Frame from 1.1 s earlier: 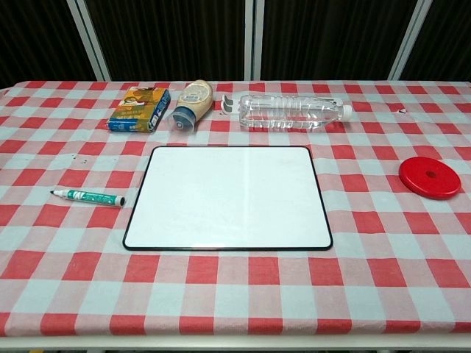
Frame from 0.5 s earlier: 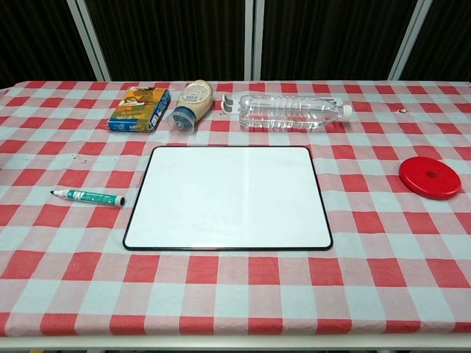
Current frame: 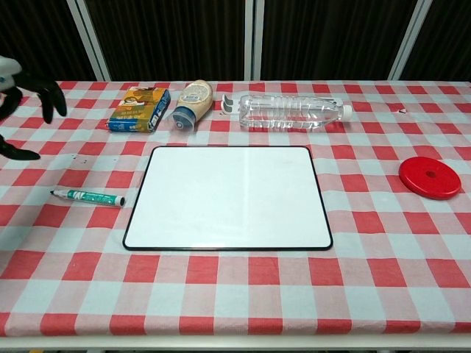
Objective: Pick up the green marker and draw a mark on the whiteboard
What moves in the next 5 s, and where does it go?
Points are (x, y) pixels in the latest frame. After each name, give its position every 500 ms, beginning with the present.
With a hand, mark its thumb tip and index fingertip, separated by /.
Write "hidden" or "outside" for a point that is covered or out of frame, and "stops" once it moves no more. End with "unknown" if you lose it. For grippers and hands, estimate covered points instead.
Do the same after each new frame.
green marker: (88, 197) (88, 197) (88, 197) (88, 197) (88, 198) (123, 177) (180, 141) (222, 147) (215, 162) (208, 176) (213, 167)
left robot hand: (38, 157)/(63, 113) (79, 188)/(98, 163) (89, 201)/(106, 181) (91, 206)/(107, 187) (96, 206)/(107, 189) (131, 183)/(138, 167) (185, 144)/(188, 128) (228, 148)/(230, 133) (222, 163)/(223, 147) (214, 178)/(217, 162) (221, 167)/(223, 152)

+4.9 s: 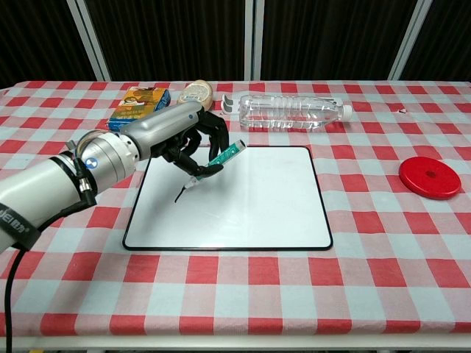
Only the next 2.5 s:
green marker: (213, 166) (211, 169) (241, 166) (204, 145) (111, 153) (100, 162)
left robot hand: (222, 167)/(224, 152) (219, 169)/(221, 154) (249, 167)/(251, 151) (212, 147)/(214, 133) (121, 158)/(127, 145) (79, 137)/(103, 97)

